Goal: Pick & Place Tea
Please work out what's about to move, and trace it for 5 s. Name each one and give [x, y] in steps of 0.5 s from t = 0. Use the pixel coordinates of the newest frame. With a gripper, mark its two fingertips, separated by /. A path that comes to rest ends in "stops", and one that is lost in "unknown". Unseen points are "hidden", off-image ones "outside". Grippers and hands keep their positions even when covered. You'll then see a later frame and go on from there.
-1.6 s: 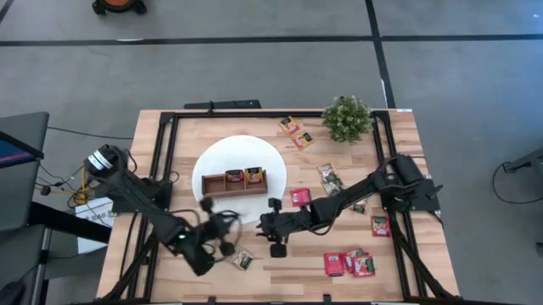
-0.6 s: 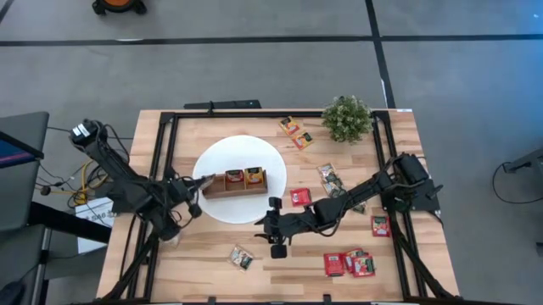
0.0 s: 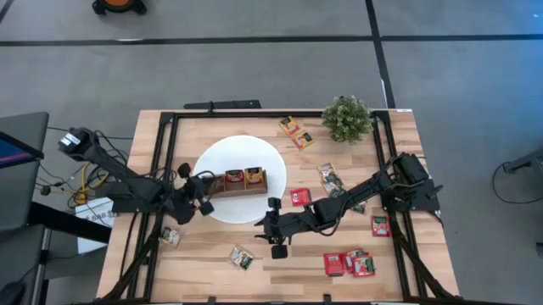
red tea bag: [354, 259] [354, 259] [354, 259] [354, 259] [354, 259] hidden hidden [351, 261] [345, 259] [334, 256] [297, 228]
red tea bag: [363, 266] [363, 266] [363, 266] [363, 266] [363, 266] [363, 266] hidden hidden hidden [352, 271] [352, 271]
robot's left gripper: [216, 179]/[216, 179] [217, 174]/[217, 174] [215, 170]/[218, 174] [217, 160]/[223, 168] [232, 188]/[235, 195] [254, 206]/[256, 212] [259, 211]/[260, 217] [260, 216]/[260, 222] [259, 217]/[259, 223] [259, 217]/[259, 224] [270, 221]/[271, 230]
robot's right gripper: [255, 235]/[255, 226] [256, 236]/[255, 227] [257, 238]/[256, 230] [259, 237]/[258, 229] [297, 213]/[298, 207] [348, 255]/[349, 245] [367, 267]/[368, 253] [369, 267]/[368, 254] [368, 264]/[368, 263] [350, 255]/[350, 255] [307, 228]/[307, 228]

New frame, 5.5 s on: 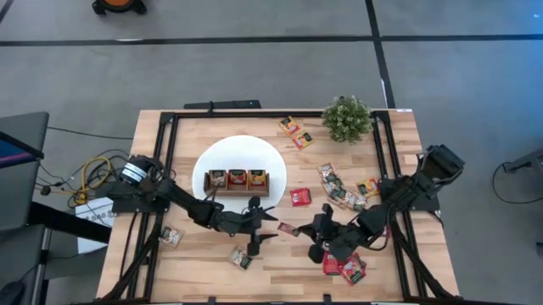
red tea bag: [289, 230] [288, 231] [285, 223] [279, 220] [278, 220] [277, 214] [277, 208] [277, 209] [278, 218] [277, 228] [277, 227]
white round plate: [239, 180] [239, 180] [239, 180] [239, 180] [239, 180] [239, 180] [239, 180] [239, 180] [243, 184] [248, 188] [248, 188]
robot's left gripper: [278, 221]/[278, 235] [288, 227]/[288, 237] [284, 220]/[284, 220] [277, 221]/[277, 221] [276, 217]/[276, 220] [272, 207]/[273, 217] [278, 212]/[278, 216] [287, 221]/[287, 221] [276, 208]/[276, 208] [274, 219]/[274, 219] [243, 204]/[243, 204]
robot's right gripper: [298, 229]/[298, 229] [298, 229]/[298, 229] [301, 230]/[303, 222] [280, 232]/[284, 221] [287, 222]/[287, 222] [290, 222]/[291, 222] [290, 225]/[293, 218] [301, 237]/[303, 230] [300, 234]/[302, 227] [294, 238]/[296, 231] [280, 212]/[281, 212]

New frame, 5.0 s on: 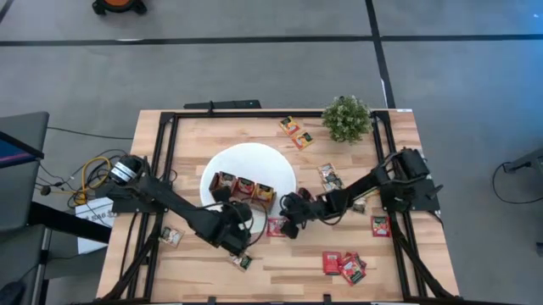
green tea bag: [226, 181] [215, 177] stops
red tea bag: [277, 227] [273, 214] [274, 208] [274, 208] [278, 213] [284, 223] [290, 232] [291, 231] [291, 226] hidden hidden
white round plate: [248, 188] [237, 180] [232, 175] stops
wooden tea box: [243, 191] [233, 185] [232, 180] stops
robot's left gripper: [243, 204]/[243, 204] [240, 210]/[240, 210] [239, 211]/[239, 211] [250, 212]/[250, 212] [254, 212]/[254, 212] [275, 229]/[275, 229] [285, 239]/[285, 239] [284, 237]/[284, 237] [281, 234]/[281, 234] [287, 224]/[288, 232] [285, 217]/[287, 226]
robot's right gripper: [280, 212]/[281, 212] [274, 195]/[274, 195] [273, 182]/[273, 182] [271, 210]/[271, 210] [276, 232]/[276, 232] [301, 241]/[301, 241] [299, 245]/[302, 238] [290, 237]/[295, 232] [300, 232]/[300, 231] [296, 222]/[296, 222] [293, 219]/[293, 219]

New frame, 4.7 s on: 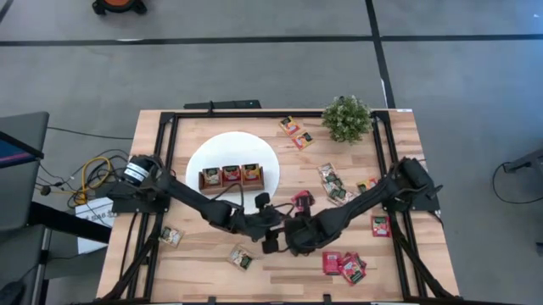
robot's left gripper: [285, 216]/[288, 227] [288, 219]/[289, 224] [276, 213]/[276, 213] [238, 182]/[238, 182] [237, 171]/[237, 171] [236, 169]/[238, 171] [230, 160]/[235, 167] [227, 173]/[230, 180] [230, 172]/[230, 172] [232, 173]/[233, 173] [229, 157]/[232, 165]
robot's right gripper: [294, 219]/[294, 219] [293, 220]/[293, 220] [298, 218]/[300, 208] [287, 223]/[291, 211] [283, 222]/[285, 212] stops

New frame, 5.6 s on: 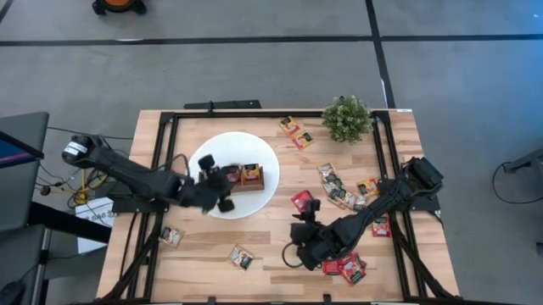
yellow tea bag: [368, 187] [368, 187] [368, 187] [368, 187] [368, 187] [365, 188] [357, 188] [349, 189] [347, 191] [335, 189] [310, 184]
green tea bag: [358, 204] [358, 204] hidden [358, 204] [359, 205] [357, 206] [351, 208] [345, 210] stops
green tea bag: [339, 197] [339, 197] [339, 197] [339, 197] [339, 197] [336, 198] [330, 199] [323, 200] [323, 200] [320, 204] [318, 207]
robot's left gripper: [235, 171]/[239, 179] [246, 207]/[246, 208] [249, 211]/[249, 211] [244, 217]/[244, 217] [244, 218]/[244, 218] [244, 218]/[244, 218] [244, 219]/[244, 219] [244, 221]/[244, 221] [244, 222]/[244, 222] [245, 220]/[245, 220] [255, 204]/[258, 210]
robot's right gripper: [292, 223]/[293, 216] [314, 225]/[314, 221] [323, 199]/[324, 194] [332, 182]/[335, 173] [356, 193]/[359, 185] [365, 186]/[366, 185] [337, 188]/[337, 188] [350, 190]/[356, 183] [349, 189]/[353, 186] [348, 189]/[348, 189] [312, 182]/[312, 182]

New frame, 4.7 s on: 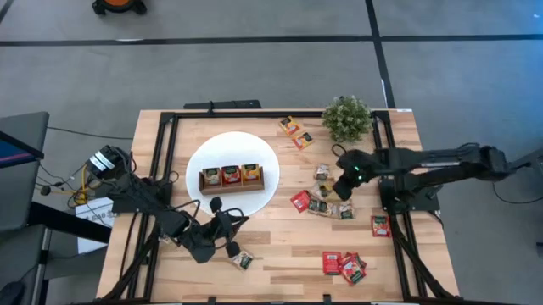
yellow tea bag: [327, 188] [300, 180] [285, 172] [281, 175] [270, 182] [258, 184] [253, 173] [252, 173] [252, 173] hidden [250, 173]
robot's left gripper: [249, 218]/[249, 218] [260, 193]/[266, 203] [272, 170]/[280, 179] [276, 174]/[277, 176] [272, 186]/[272, 186] [251, 189]/[251, 189] [250, 171]/[250, 171] [250, 173]/[250, 173] [251, 167]/[251, 172] [254, 145]/[256, 153] [256, 183]/[259, 193]
robot's right gripper: [333, 186]/[333, 186] [301, 179]/[301, 179] [286, 171]/[286, 171] [286, 174]/[286, 174] [283, 181]/[285, 177] [281, 192]/[285, 179] [282, 200]/[285, 188] [282, 200]/[285, 188] [282, 201]/[285, 190] [282, 202]/[285, 190] [290, 208]/[293, 197]

